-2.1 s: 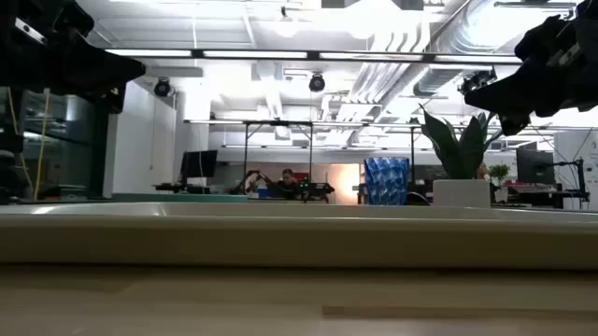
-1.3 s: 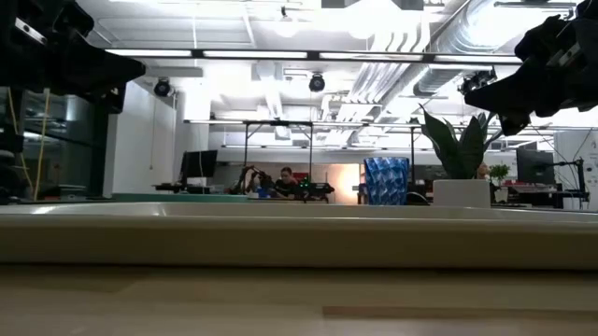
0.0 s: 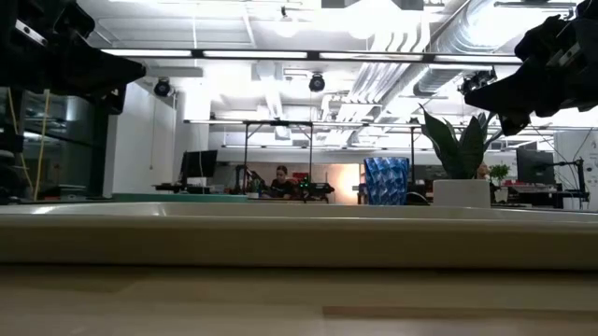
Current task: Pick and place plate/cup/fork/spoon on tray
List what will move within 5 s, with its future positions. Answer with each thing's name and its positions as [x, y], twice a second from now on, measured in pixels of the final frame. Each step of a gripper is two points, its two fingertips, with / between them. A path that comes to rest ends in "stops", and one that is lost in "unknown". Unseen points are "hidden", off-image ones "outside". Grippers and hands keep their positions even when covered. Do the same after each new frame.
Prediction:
blue faceted cup: [387, 184] [387, 184] [387, 184] [387, 184] [387, 184] [387, 184] [385, 181] [379, 173] [374, 165] [391, 168] [414, 173]
robot's right gripper: [465, 100]/[465, 100] [465, 100]/[465, 100] [465, 100]/[465, 100] [465, 100]/[465, 100] [468, 18]/[468, 18] [379, 96]/[383, 98] [367, 154]/[376, 153] [375, 171]/[382, 168] [371, 150]/[371, 150] [377, 103]/[377, 103] [416, 111]/[416, 111]

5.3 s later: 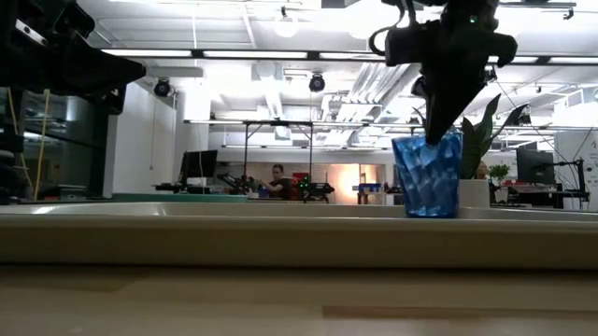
robot's left gripper: [141, 70]/[141, 70] [142, 70]/[141, 70] [142, 70]/[141, 70] [141, 70]/[141, 70] [141, 70]/[141, 70] [141, 70]/[141, 70] [141, 70]/[141, 70] [142, 63]/[142, 63] [166, 62]/[165, 59] [156, 165]/[162, 163] [159, 190]/[157, 193]
robot's right gripper: [429, 145]/[429, 145] [423, 118]/[423, 118] [418, 131]/[418, 131] [420, 137]/[420, 137] [418, 135]/[414, 138] [422, 80]/[415, 87] [428, 62]/[426, 73] [419, 21]/[415, 36] [420, 20]/[415, 34] [420, 24]/[415, 38] [420, 29]/[415, 43]

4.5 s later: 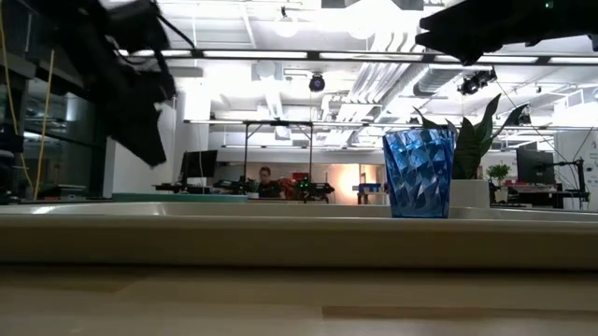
teal plate: [179, 200] [179, 200] [179, 200] [179, 183] [209, 159] [258, 129] [288, 182] [281, 200] [278, 203] stops
robot's left gripper: [156, 165]/[162, 163] [159, 190]/[157, 193] [144, 204]/[137, 214] [156, 197]/[156, 197] [184, 148]/[184, 148] [189, 120]/[189, 120] [177, 210]/[177, 210] [158, 225]/[158, 225] [166, 222]/[145, 233] [172, 153]/[124, 171] [68, 88]/[37, 92]

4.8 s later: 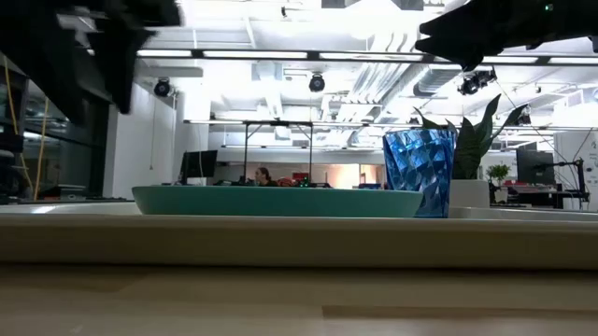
teal plate: [278, 203] [278, 203] [278, 203] [278, 203] [278, 203] [278, 203] [278, 203] [278, 203] [278, 203] [286, 203] [298, 203]
spoon with orange handle: hidden hidden hidden hidden hidden [6, 160] [57, 150] [143, 133] [157, 149] [172, 159] [186, 160]
robot's left gripper: [120, 114]/[79, 125] outside outside outside outside outside [49, 122]/[49, 122] [166, 129]/[166, 129] [175, 142]/[175, 142] [185, 161]/[185, 161] [203, 151]/[203, 151]

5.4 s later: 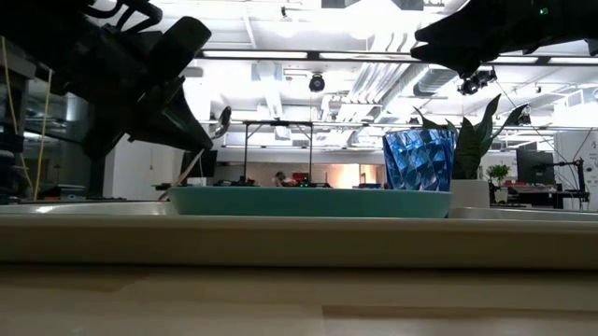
spoon with orange handle: [197, 156] [155, 167] [128, 195] [119, 204] [115, 209] [116, 210] [116, 212] stops
robot's left gripper: [211, 149]/[211, 149] [174, 162]/[174, 162] [142, 197]/[142, 197] [149, 196]/[149, 196] [148, 210]/[148, 210] [146, 214]/[146, 214] [148, 215]/[155, 213] [158, 155]/[167, 153] [232, 109]/[237, 105] [265, 167]/[272, 166] [262, 194]/[276, 195]
robot's right gripper: [415, 37]/[410, 52] [415, 39]/[411, 54] [415, 41]/[411, 56] [415, 40]/[411, 55] [415, 41]/[411, 56] [415, 41]/[411, 56] [415, 41]/[411, 56] [415, 41]/[411, 56] [413, 19]/[409, 37] [407, 41]/[405, 55] [403, 50]/[402, 63]

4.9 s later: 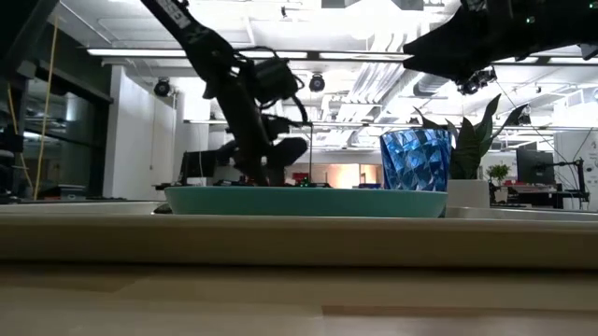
fork with pink handle: hidden hidden hidden hidden hidden [251, 142] [184, 145] [155, 198] [149, 209] stops
robot's left gripper: [266, 187]/[279, 189] [263, 206]/[277, 207] [277, 202]/[292, 201] [274, 215]/[289, 215] [280, 204]/[282, 204] [265, 137]/[265, 137] [204, 138]/[204, 138] [209, 130]/[209, 130] [209, 114]/[209, 114] [216, 43]/[216, 43] outside

